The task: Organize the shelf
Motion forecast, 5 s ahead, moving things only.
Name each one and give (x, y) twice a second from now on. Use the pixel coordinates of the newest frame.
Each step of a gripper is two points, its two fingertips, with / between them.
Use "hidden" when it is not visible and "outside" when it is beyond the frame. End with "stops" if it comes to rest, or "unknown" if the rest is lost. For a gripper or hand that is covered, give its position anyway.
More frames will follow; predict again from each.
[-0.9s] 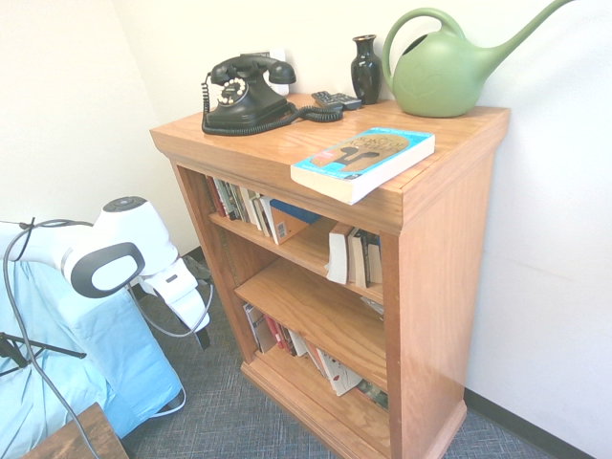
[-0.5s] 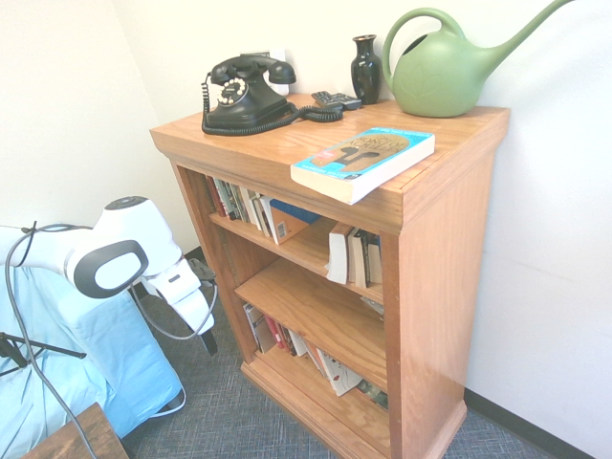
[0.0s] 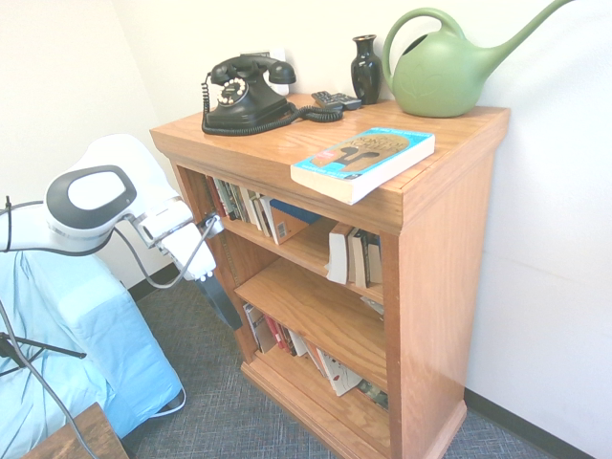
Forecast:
turquoise and gold paperback book: (363, 161) (363, 161) (363, 161) (363, 161) (363, 161) (364, 161) (365, 161) (366, 161) (366, 162) (364, 161) (348, 154)
gripper: (237, 319)/(230, 316) (247, 248)/(251, 276) (267, 198)/(275, 236) (300, 170)/(306, 213) (320, 162)/(324, 205) (328, 163)/(331, 207) (339, 158)/(341, 202) (341, 155)/(342, 199) (338, 169)/(339, 201) (336, 180)/(336, 197) (322, 179)/(322, 187)

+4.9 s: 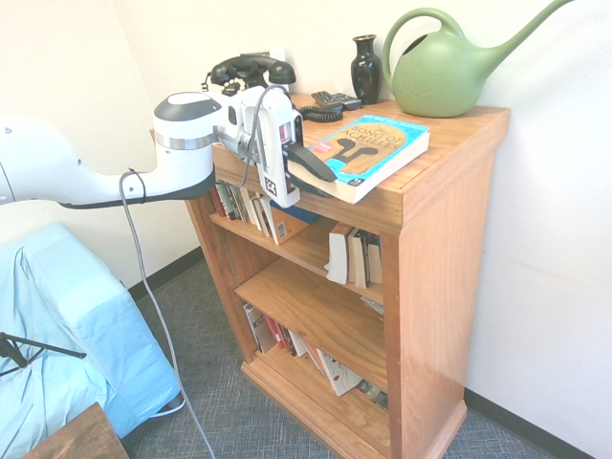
turquoise and gold paperback book: (358, 156) (308, 148) (236, 201) (224, 247) (242, 254) (263, 248) (274, 242) (281, 236) (287, 230) (289, 228) (291, 227)
gripper: (329, 181)/(329, 189) (271, 193)/(272, 198) (209, 259)/(209, 260) (198, 300)/(197, 299) (220, 306)/(217, 304) (243, 288)/(240, 286) (257, 276)/(254, 275) (265, 268)/(262, 267) (270, 251)/(266, 250) (273, 245)/(269, 245) (275, 247)/(271, 246)

